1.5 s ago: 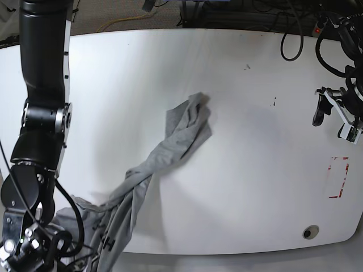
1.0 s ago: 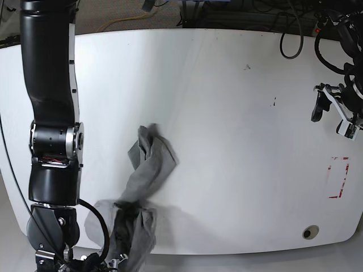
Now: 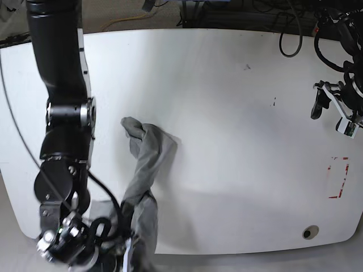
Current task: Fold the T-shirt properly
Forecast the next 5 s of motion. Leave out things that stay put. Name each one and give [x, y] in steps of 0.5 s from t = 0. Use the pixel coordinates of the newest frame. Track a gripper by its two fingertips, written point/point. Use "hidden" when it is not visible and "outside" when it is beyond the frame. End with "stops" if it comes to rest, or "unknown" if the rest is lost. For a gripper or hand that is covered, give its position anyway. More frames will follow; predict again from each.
grey T-shirt: [142, 194] [141, 183] [139, 172] [139, 167] [138, 167] [138, 168] [138, 168] [139, 168] [149, 174] [168, 196] [195, 214]
robot's left gripper: [336, 132]/[315, 122] [335, 131]/[314, 121] [334, 126]/[312, 117] [325, 125]/[304, 116] [323, 125]/[301, 115] [323, 126]/[301, 115] [323, 126]/[302, 115] [323, 126]/[302, 115] [323, 121]/[302, 111] [326, 138]/[304, 128] [313, 151]/[291, 138]
robot's right gripper: outside [149, 216]/[149, 216] [156, 176]/[141, 190] [139, 153]/[121, 165] [137, 148]/[120, 158] [133, 161]/[116, 170] [134, 158]/[118, 165] [129, 164]/[127, 164] [127, 220]/[126, 221] outside outside

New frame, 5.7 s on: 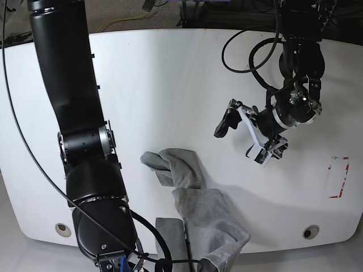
grey T-shirt: [197, 215] [197, 215] [196, 214] [196, 213] [195, 212] [196, 211] [207, 213] [222, 216] [229, 204] [221, 167] [214, 130]
robot's left gripper: [248, 157]/[220, 140] [237, 155]/[208, 143] [213, 153]/[186, 143] [201, 163]/[175, 157] [182, 164]/[172, 162] [196, 167]/[195, 167] [242, 185]/[241, 185] [320, 178]/[319, 178] [327, 154]/[326, 154] [331, 127]/[330, 127] [328, 115]/[327, 115]
robot's right gripper: outside outside outside outside outside outside outside outside outside [98, 215]/[96, 215] [96, 176]/[90, 177]

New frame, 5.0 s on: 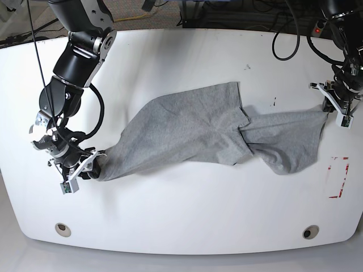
grey T-shirt: [214, 130] [214, 129] [214, 129] [214, 129] [215, 130] [213, 128] [200, 132] [182, 161] [181, 183] [186, 161] [193, 141]
robot's left gripper: [328, 115]/[327, 115] [328, 116]/[327, 115] [327, 112]/[326, 112] [327, 112]/[326, 112] [327, 112]/[326, 112] [327, 112]/[326, 112] [320, 128]/[320, 128] [325, 157]/[325, 157] [341, 190]/[340, 190] [338, 174]/[338, 173] [326, 121]/[325, 121]
robot's right gripper: [96, 176]/[90, 177] [100, 142]/[85, 138] [125, 116]/[113, 110] [146, 132]/[134, 125] [146, 128]/[142, 127] [148, 125]/[147, 125] [119, 140]/[119, 140] [91, 203]/[91, 203] [65, 269]/[65, 269] [68, 247]/[68, 247] [85, 161]/[85, 161]

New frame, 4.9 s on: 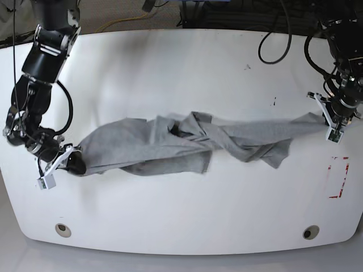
grey T-shirt: [190, 143] [204, 131] [204, 131] [204, 131] [204, 131] [205, 131] [207, 131] [209, 149] [209, 196] [209, 205] [213, 152]
robot's left gripper: [331, 130]/[330, 130] [320, 106]/[299, 93] [323, 140]/[300, 128] [320, 161]/[300, 161] [296, 159]/[278, 158] [282, 163]/[269, 163] [279, 163]/[278, 163] [309, 176]/[308, 176] [354, 212]/[353, 212] outside outside/[362, 157]
robot's right gripper: [81, 175]/[80, 175] [96, 143]/[95, 143] [97, 145]/[97, 145] [97, 145]/[97, 145] [100, 147]/[99, 147] [102, 147]/[102, 147] [99, 151]/[98, 151] [86, 188]/[86, 188] [59, 244]/[59, 244] [51, 254]/[50, 254] [78, 178]/[78, 178]

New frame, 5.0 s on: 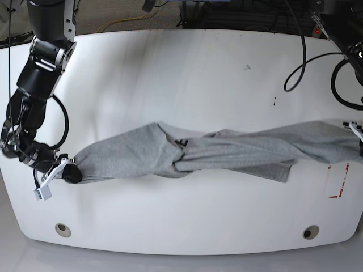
grey T-shirt: [213, 152] [213, 134] [215, 125] [216, 125] [216, 125] [216, 125] [216, 125] [216, 125] [218, 133] [218, 170] [208, 172]
robot's left gripper: outside/[362, 157] [350, 109]/[348, 108] [344, 105]/[322, 94] [337, 153]/[315, 148] [317, 162]/[298, 160] [307, 160]/[289, 161] [293, 163]/[275, 163] [279, 159]/[279, 159] [289, 169]/[288, 169] [322, 194]/[321, 194] outside/[362, 239]
robot's right gripper: [78, 178]/[78, 178] [89, 143]/[88, 143] [91, 134]/[91, 134] [93, 136]/[93, 136] [93, 137]/[93, 137] [95, 140]/[95, 140] [95, 140]/[95, 140] [95, 140]/[95, 140] [89, 165]/[89, 166] [72, 214]/[71, 214] outside

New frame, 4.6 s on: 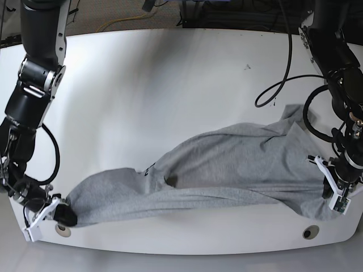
grey T-shirt: [218, 176] [207, 172] [195, 168] [191, 152] [192, 133] [191, 134] [202, 161] [217, 196] [230, 229] [223, 219] [212, 190]
robot's left gripper: [327, 201]/[326, 200] outside/[362, 240] [351, 201]/[350, 201] [319, 130]/[318, 130] [316, 85]/[315, 84] [311, 100]/[310, 100] [310, 145]/[310, 145] [335, 202]/[334, 201] outside outside [340, 212]/[339, 211]
robot's right gripper: [70, 226]/[70, 226] outside [71, 216]/[71, 216] [70, 145]/[70, 145] [80, 104]/[80, 104] [79, 108]/[79, 108] [69, 148]/[68, 148] [53, 216]/[53, 216] outside outside [63, 199]/[62, 200]

